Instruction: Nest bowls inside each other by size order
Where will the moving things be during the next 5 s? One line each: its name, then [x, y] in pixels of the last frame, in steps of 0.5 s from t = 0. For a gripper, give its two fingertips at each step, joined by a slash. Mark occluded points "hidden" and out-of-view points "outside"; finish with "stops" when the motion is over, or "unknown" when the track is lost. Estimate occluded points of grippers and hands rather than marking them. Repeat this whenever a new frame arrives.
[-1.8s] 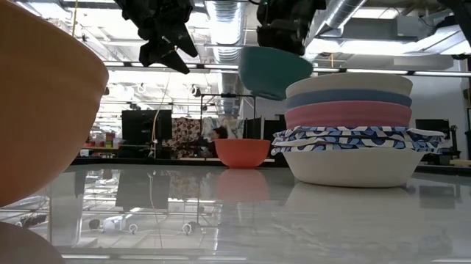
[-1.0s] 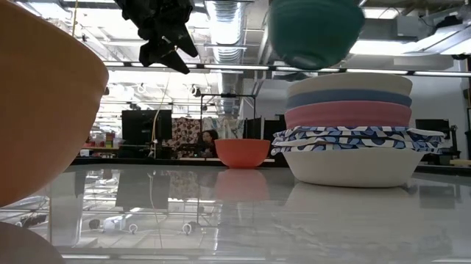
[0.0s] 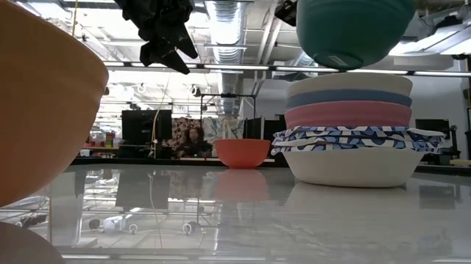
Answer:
teal bowl: [355, 26] [350, 40] [345, 54] [344, 68] [348, 75] [348, 78] [348, 80] [350, 85] [353, 89] [356, 92] [357, 92]
robot's right gripper: [311, 44]/[310, 44] [308, 58]/[308, 58] [305, 70]/[305, 71] [308, 78]/[308, 78] [306, 83]/[306, 83] [311, 85]/[311, 86] [309, 91]/[309, 91] [308, 92]/[308, 92] [313, 104]/[313, 105] [315, 103]/[311, 105] [319, 93]/[309, 98]

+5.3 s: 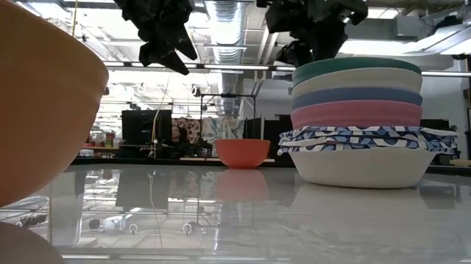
robot's right gripper: [318, 83]/[305, 90] [312, 68]/[308, 72] [306, 77]/[305, 77] [309, 87]/[309, 87] [297, 59]/[296, 59] [255, 47]/[255, 47] [246, 66]/[247, 66] [238, 95]/[239, 95] [231, 98]/[231, 98] [240, 121]/[240, 121] [250, 129]/[245, 127]

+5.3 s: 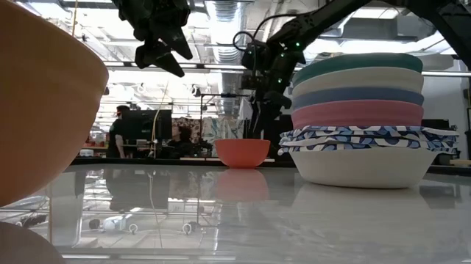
red bowl: [242, 153] [241, 153] [243, 153] [251, 149] [257, 139] [258, 117] [259, 96] [262, 85] [275, 60] [291, 33] [306, 5]
robot's right gripper: [254, 134]/[249, 132] [256, 144]/[251, 138] [264, 162]/[257, 156] [265, 161]/[263, 160] [264, 148]/[263, 147] [266, 126]/[266, 125] [263, 97]/[262, 97] [276, 90]/[276, 90] [278, 61]/[277, 61] [295, 8]/[295, 9] outside

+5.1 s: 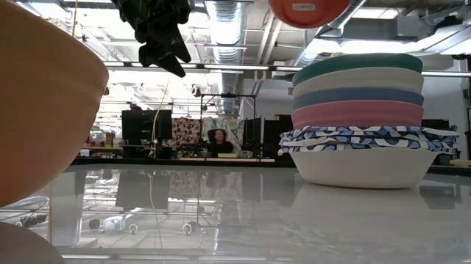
red bowl: [309, 0] [357, 15] [360, 32] [357, 42] [358, 47] [356, 50] [351, 53] [353, 62] [355, 73] [355, 76] [356, 78]
robot's right gripper: outside outside [392, 30]/[391, 31] [376, 33]/[375, 34] [385, 50]/[384, 51] [388, 48]/[383, 51] [381, 51]/[375, 54] [387, 47]/[369, 58] [389, 28]/[367, 44] [390, 9]/[389, 10] [385, 22]/[384, 23]

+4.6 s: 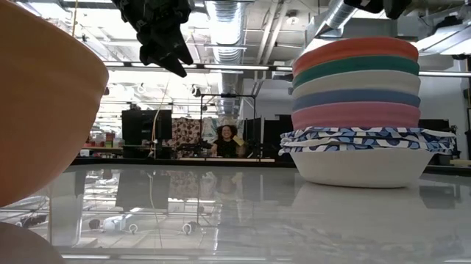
robot's left gripper: [186, 75]/[191, 64] [188, 74]/[193, 63] [188, 74]/[193, 63] [188, 74]/[193, 63] [187, 74]/[193, 63] [187, 74]/[193, 63] [187, 74]/[193, 63] [188, 74]/[193, 63] [178, 68]/[177, 46] [78, 72]/[56, 40] [29, 50]/[10, 8]
robot's right gripper: [393, 12]/[391, 14] [381, 22]/[380, 23] [384, 39]/[383, 39] [367, 23]/[366, 23] [368, 32]/[367, 33] [365, 32]/[365, 32] [362, 33]/[362, 34] [362, 37]/[361, 38] [332, 3]/[331, 5] [307, 8]/[306, 10] [333, 30]/[332, 31]

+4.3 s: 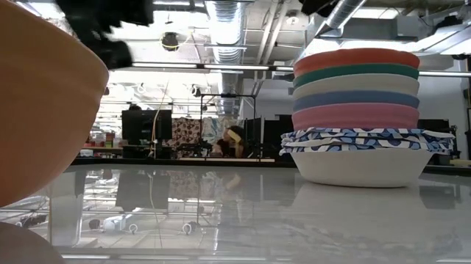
light orange bowl: [26, 103] [26, 103] [26, 103] [28, 99] [35, 90] [42, 80] [83, 54] [175, 2] [185, 15] [196, 27] [219, 44]
robot's left gripper: [108, 76]/[92, 46] [69, 67]/[58, 39] [3, 27]/outside outside outside outside [64, 79]/[64, 79] [159, 29]/[159, 29] [192, 37]/[192, 37] [188, 56]/[188, 56] [212, 62]/[212, 62]
robot's right gripper: [308, 6]/[307, 8] [312, 13]/[311, 15] [335, 40]/[333, 41] [323, 34]/[323, 36] [313, 27]/[313, 29] [312, 27]/[312, 28] outside outside outside outside outside

